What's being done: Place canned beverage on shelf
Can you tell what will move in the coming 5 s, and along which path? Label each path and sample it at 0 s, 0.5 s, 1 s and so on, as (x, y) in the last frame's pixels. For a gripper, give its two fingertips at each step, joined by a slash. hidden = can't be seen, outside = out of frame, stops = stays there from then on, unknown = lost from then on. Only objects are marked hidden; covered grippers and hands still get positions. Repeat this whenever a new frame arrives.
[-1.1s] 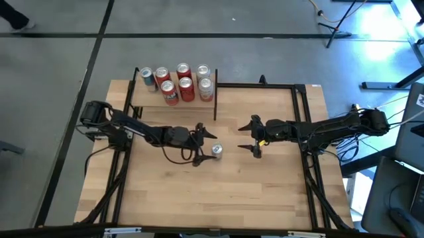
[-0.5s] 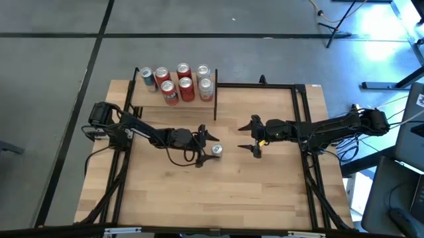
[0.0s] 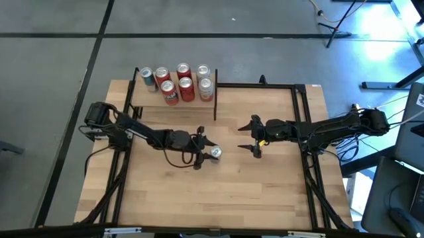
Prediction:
slim silver-blue beverage can: (216, 154) (190, 135) (166, 116) (152, 99) (151, 92) (152, 89) (151, 90) stops
robot's left gripper: (219, 147)/(218, 154) (195, 132)/(196, 140) (164, 108)/(167, 115) (148, 90)/(154, 96) (145, 83)/(151, 88) (149, 81)/(155, 85) (148, 80)/(153, 84) (146, 78)/(154, 85) (144, 74)/(153, 82) (165, 94)/(167, 99) (176, 125)/(176, 125)

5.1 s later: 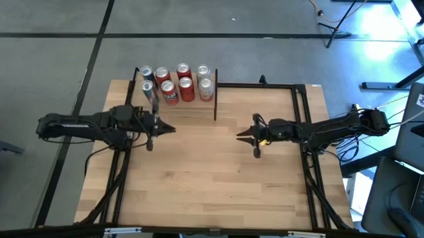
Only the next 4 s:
robot's left gripper: (176, 129)/(176, 129) (174, 136)/(174, 136) (170, 137)/(170, 137) stops
robot's right gripper: (236, 139)/(236, 136) (244, 135)/(244, 134) (253, 130)/(253, 129) (255, 130)/(255, 129) (264, 122)/(264, 122) (265, 127)/(266, 126) stops

